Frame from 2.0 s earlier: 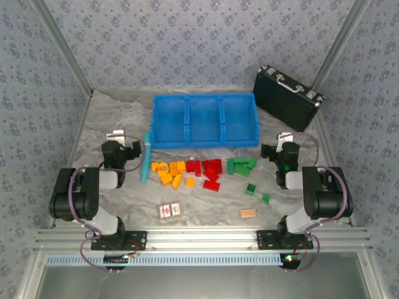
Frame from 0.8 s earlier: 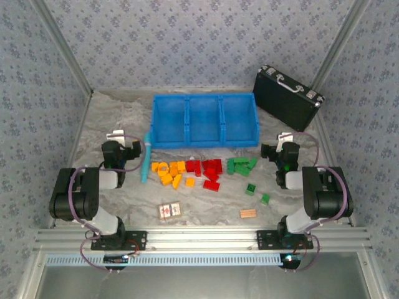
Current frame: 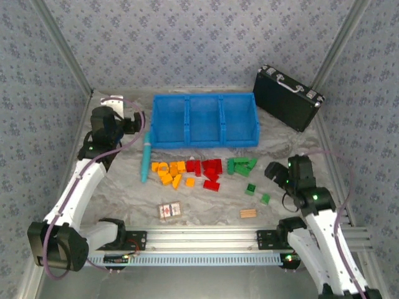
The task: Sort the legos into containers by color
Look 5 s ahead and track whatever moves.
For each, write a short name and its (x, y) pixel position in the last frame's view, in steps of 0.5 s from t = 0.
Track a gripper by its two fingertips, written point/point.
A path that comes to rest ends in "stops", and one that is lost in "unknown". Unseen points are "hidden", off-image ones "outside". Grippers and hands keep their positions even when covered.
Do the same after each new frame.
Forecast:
robot's left gripper: (114, 113)/(139, 113) (116, 124)/(140, 125) (117, 127)/(141, 129) (118, 129)/(142, 131) (119, 128)/(143, 130) (120, 128)/(144, 131) (138, 131)/(158, 138) (140, 134)/(160, 143) (140, 137)/(160, 148) (140, 141)/(160, 152) (144, 146)/(163, 158)
robot's right gripper: (271, 168)/(288, 179) (263, 190)/(277, 202) (264, 196)/(279, 206) (260, 193)/(276, 202) (261, 195)/(274, 202) (261, 197)/(270, 201) (263, 196)/(269, 199) (259, 164)/(265, 166) (237, 122)/(243, 123) (233, 126)/(245, 127) (242, 162)/(260, 164)

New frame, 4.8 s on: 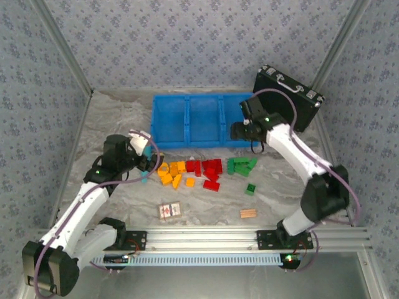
square green lego brick: (251, 189) (251, 189) (251, 189) (254, 172) (247, 159) (240, 146) (234, 135) stops
narrow green lego brick: (252, 163) hidden hidden hidden hidden hidden (252, 163) (252, 163) (252, 165) (254, 171) (256, 179)
robot's left gripper: (141, 143)/(161, 154) (146, 145)/(164, 157) (148, 145)/(166, 159) (145, 143)/(164, 158) (144, 143)/(163, 158) (147, 146)/(166, 162) (149, 147)/(167, 163) (152, 148)/(169, 165) stops
robot's right gripper: (236, 134)/(252, 135) (243, 180)/(261, 184) (247, 186)/(256, 188) (251, 171)/(257, 173) (241, 126)/(247, 127) (235, 127)/(246, 127) (248, 154)/(261, 156) (253, 159)/(265, 163) (251, 159)/(261, 162) (251, 161)/(258, 163) (250, 171)/(261, 173)

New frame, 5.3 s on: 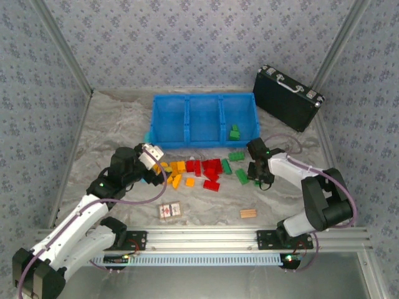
narrow green lego brick: (257, 181) (252, 165) (247, 150) (243, 135) (243, 135) (244, 136) (244, 136) hidden (244, 136) (244, 136) hidden
long green lego brick: (242, 176) (242, 176) (242, 177) (243, 177) hidden hidden hidden hidden hidden hidden (241, 128)
robot's left gripper: (153, 149)/(170, 167) (153, 150)/(170, 167) (152, 149)/(169, 167) (150, 142)/(168, 159) (145, 99)/(169, 113) (152, 102)/(175, 117) stops
robot's right gripper: (253, 177)/(262, 179) (254, 171)/(260, 172) (239, 127)/(245, 127) (234, 127)/(248, 125) (236, 156)/(252, 153) (236, 175)/(251, 172) (241, 180)/(247, 179) (241, 146)/(247, 146) (234, 122)/(240, 122) (234, 125)/(242, 125) (236, 140)/(249, 140)

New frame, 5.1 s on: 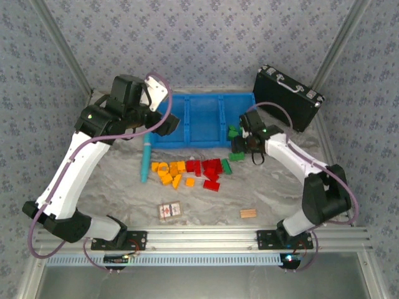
long green lego brick: (236, 156) (236, 157) (236, 158) hidden hidden hidden hidden hidden hidden hidden (241, 119)
long green lego brick: (226, 166) (224, 164) (221, 161) (221, 163) (221, 163) (221, 163) (221, 163) (222, 161) (224, 159) stops
teal cylindrical stick: (146, 157) (146, 157) (146, 157) (146, 157) (146, 157) (146, 157) (146, 157) (135, 160) (124, 162) (113, 165) (104, 167)
small red lego brick: (211, 168) (210, 169) (210, 169) (209, 170) (209, 170) (209, 170) (209, 170) (209, 172) (209, 175) stops
small yellow lego brick: (155, 166) (155, 166) (155, 166) (155, 166) (155, 166) (155, 166) (155, 166) (153, 170) (152, 173) stops
rounded yellow lego piece: (163, 169) (163, 169) (163, 169) (163, 169) (163, 169) (163, 169) (163, 169) (162, 172) (161, 175) stops
square yellow lego brick: (166, 179) (166, 179) (166, 179) (166, 179) (166, 179) (166, 179) (166, 179) (166, 182) (166, 185) stops
robot's left gripper: (152, 103)/(175, 119) (153, 105)/(175, 121) (153, 105)/(175, 121) (152, 104)/(174, 121) (152, 104)/(174, 121) (151, 104)/(173, 121) (150, 105)/(172, 122) (147, 109)/(169, 126) (140, 109)/(163, 127) (144, 109)/(166, 127) (145, 109)/(167, 127)
robot's right gripper: (236, 147)/(250, 147) (228, 161)/(249, 160) (226, 155)/(244, 154) (232, 157)/(246, 156) (236, 155)/(248, 155) (235, 127)/(247, 127) (232, 131)/(250, 130) (226, 142)/(245, 140) (231, 126)/(245, 127) (229, 123)/(242, 123) (221, 122)/(232, 121)

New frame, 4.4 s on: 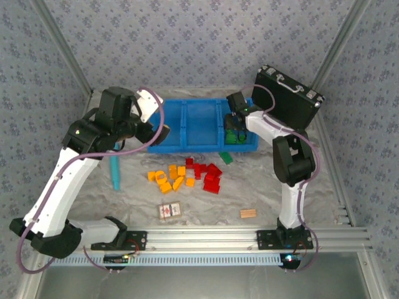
blue three-compartment bin: (201, 125) (201, 125) (200, 124) (199, 122) (198, 119) (196, 117) (196, 117) (197, 116) (195, 113) (196, 119) (196, 125)
small green lego brick: (229, 132) hidden hidden hidden hidden (223, 120) hidden hidden hidden hidden hidden
long green lego brick: hidden hidden (240, 124) (238, 120) (236, 117) (234, 115) hidden hidden hidden hidden (235, 122)
long green lego brick: hidden hidden (240, 117) (238, 114) (236, 110) (233, 108) hidden (233, 105) (231, 101) (233, 108) (235, 115)
long green lego brick: (226, 157) (226, 157) (226, 157) hidden hidden (220, 143) (222, 145) (223, 143) (223, 142) (224, 149) (225, 156)
teal cylindrical stick: (115, 164) (106, 167) (99, 169) (96, 171) (94, 171) (94, 171) (95, 171) (98, 170) stops
robot's right gripper: (230, 124)/(242, 124) (225, 114)/(236, 114) (227, 157)/(238, 154) (223, 159)/(236, 155) (221, 153)/(230, 151) (219, 153)/(233, 149) (208, 120)/(224, 117) (215, 122)/(220, 121) (212, 118)/(217, 117) (212, 119)/(217, 119) (212, 136)/(217, 135)

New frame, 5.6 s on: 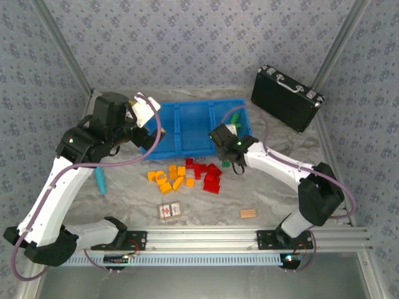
long green lego brick: (226, 160) hidden hidden hidden (227, 143) hidden hidden hidden hidden hidden hidden
small red lego brick: (209, 176) (208, 175) (207, 175) (207, 174) (206, 174) (206, 174) (206, 174) (206, 175) (205, 170) (200, 157) (196, 144)
robot's left gripper: (139, 109)/(161, 129) (140, 108)/(162, 128) (145, 107)/(166, 127) (145, 106)/(166, 126) (145, 106)/(165, 126) (143, 107)/(164, 128) (137, 116)/(158, 138) (130, 118)/(152, 139) stops
robot's right gripper: (224, 151)/(233, 150) (221, 164)/(236, 163) (224, 160)/(230, 160) (228, 159)/(234, 159) (225, 136)/(234, 135) (215, 140)/(230, 139) (201, 158)/(217, 159) (201, 166)/(214, 166) (206, 171)/(218, 170) (212, 174)/(218, 174) (195, 137)/(201, 137)

